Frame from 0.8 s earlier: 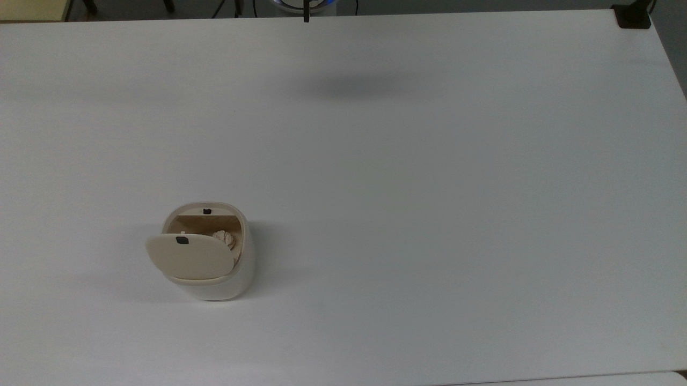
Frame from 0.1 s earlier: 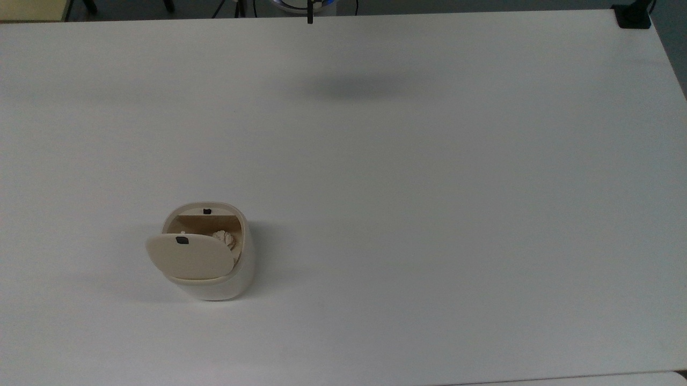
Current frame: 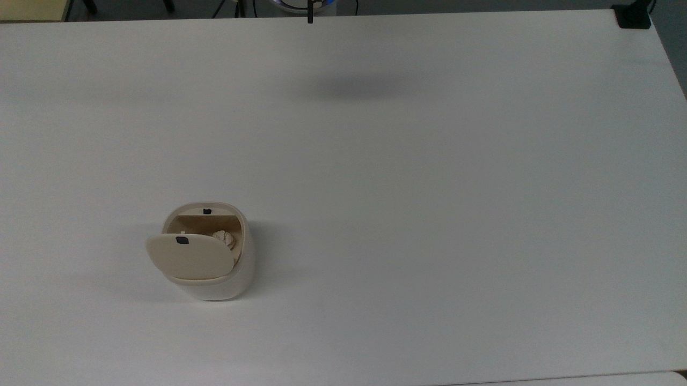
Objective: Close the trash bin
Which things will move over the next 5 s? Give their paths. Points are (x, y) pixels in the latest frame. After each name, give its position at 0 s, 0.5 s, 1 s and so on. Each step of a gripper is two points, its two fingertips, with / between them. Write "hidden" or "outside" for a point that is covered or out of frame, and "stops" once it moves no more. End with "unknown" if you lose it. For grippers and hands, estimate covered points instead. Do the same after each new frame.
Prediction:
gripper: (248, 14)/(309, 19) (221, 54)/(266, 58) (187, 131)/(187, 131) (149, 213)/(149, 213) (159, 247)/(160, 247) (167, 241)/(167, 242) (189, 222)/(189, 222) (186, 219)/(186, 219) (185, 198)/(185, 198) (248, 45)/(268, 56) outside/(317, 5)

